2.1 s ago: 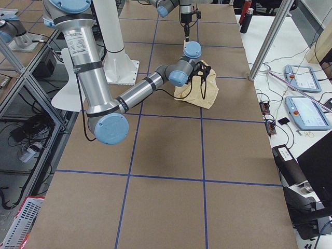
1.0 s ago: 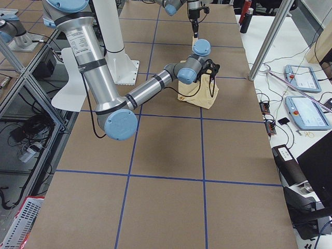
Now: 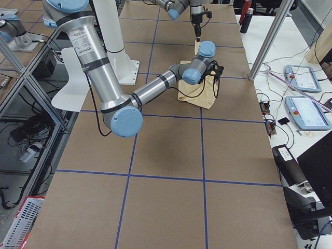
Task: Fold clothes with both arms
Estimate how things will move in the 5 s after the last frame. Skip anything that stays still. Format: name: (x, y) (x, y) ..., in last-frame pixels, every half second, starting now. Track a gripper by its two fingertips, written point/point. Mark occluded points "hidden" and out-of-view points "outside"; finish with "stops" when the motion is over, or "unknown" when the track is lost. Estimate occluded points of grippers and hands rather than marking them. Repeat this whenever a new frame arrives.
robot's left gripper: (199, 45)/(199, 45) (203, 51)/(203, 51) (207, 56)/(207, 56) (209, 58)/(209, 59) (209, 59)/(209, 59) (209, 59)/(209, 59) (209, 59)/(209, 59) (209, 59)/(209, 59) (209, 59)/(209, 59) (209, 57)/(211, 59) (208, 52)/(211, 55)
robot's right gripper: (204, 83)/(204, 84) (209, 86)/(209, 86) (213, 91)/(213, 92) (215, 93)/(215, 93) (214, 95)/(214, 95) (214, 98)/(214, 98) (214, 98)/(214, 98) (214, 97)/(214, 97) (214, 96)/(214, 96) (218, 93)/(214, 100) (216, 88)/(211, 98)

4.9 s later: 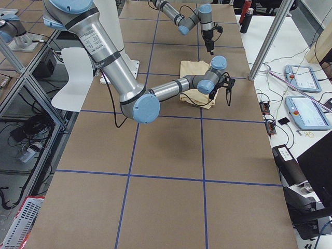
pale yellow shirt: (199, 84) (199, 84) (199, 84) (199, 84) (199, 84) (198, 84) (196, 83) (193, 83) (191, 82) stops
robot's left gripper: (209, 53)/(212, 56) (206, 49)/(209, 51) (205, 48)/(208, 51) (205, 48)/(208, 51) (205, 48)/(208, 51) (205, 48)/(208, 51) (205, 48)/(208, 50) (205, 47)/(208, 50) (205, 47)/(208, 50) (203, 46)/(205, 49) (194, 50)/(196, 52)
robot's right gripper: (218, 89)/(213, 99) (205, 89)/(200, 100) (189, 91)/(184, 101) (186, 92)/(182, 102) (185, 97)/(184, 100) (181, 93)/(181, 94) (170, 84)/(170, 85) (167, 83)/(167, 83) (168, 82)/(167, 85) (175, 77)/(170, 87) (183, 76)/(178, 87)

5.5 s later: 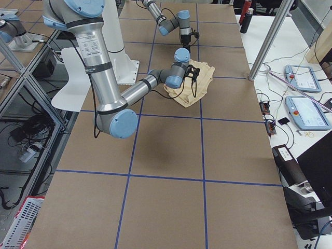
pale yellow shirt: (190, 82) (190, 82) (190, 82) (190, 81) (191, 81) (191, 80) (196, 78) (201, 76) (206, 74) stops
robot's left gripper: (186, 56)/(188, 59) (185, 58)/(187, 61) (185, 59)/(187, 62) (186, 60)/(187, 63) (187, 61)/(187, 62) (192, 58)/(192, 58) (206, 56)/(206, 56) (219, 57)/(219, 57) (227, 55)/(227, 56) (227, 46)/(231, 48) (214, 41)/(217, 42)
robot's right gripper: (185, 75)/(180, 86) (185, 75)/(180, 86) (186, 75)/(181, 86) (186, 75)/(181, 86) (186, 75)/(181, 86) (187, 75)/(182, 86) (187, 75)/(182, 86) (188, 76)/(183, 87) (188, 77)/(183, 88) (189, 75)/(184, 86) (191, 70)/(190, 80)

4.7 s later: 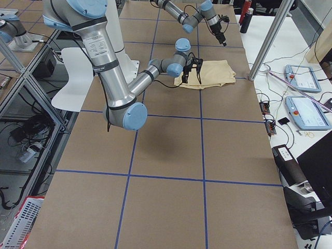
robot's left gripper: (221, 44)/(225, 46) (211, 40)/(213, 41) (209, 39)/(211, 40) stops
robot's right gripper: (190, 72)/(187, 83) (189, 72)/(191, 81) (184, 76)/(187, 83) (184, 78)/(187, 85) (186, 81)/(188, 88) (190, 86)/(192, 94) (196, 83)/(199, 91) (200, 74)/(203, 81) (198, 76)/(201, 81) (196, 78)/(198, 82) (196, 81)/(197, 83)

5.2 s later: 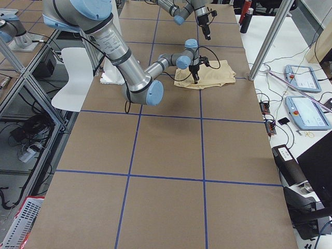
robot's right gripper: (196, 83)/(196, 84) (198, 84)/(198, 84) (197, 88)/(197, 89) (196, 84)/(198, 90) (204, 78)/(207, 86) (211, 78)/(214, 85) (212, 81)/(215, 87) (215, 85)/(219, 91) (217, 87)/(221, 94) (221, 91)/(226, 98) (221, 82)/(225, 90)

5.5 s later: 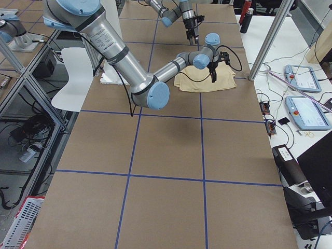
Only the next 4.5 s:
robot's left gripper: (194, 44)/(198, 43) (180, 55)/(186, 55) (172, 61)/(178, 62) (172, 62)/(177, 63) (175, 62)/(181, 63) (176, 65)/(183, 66) (177, 65)/(183, 67) (178, 66)/(182, 67) stops
robot's right gripper: (212, 74)/(215, 83) (206, 70)/(207, 80) stops

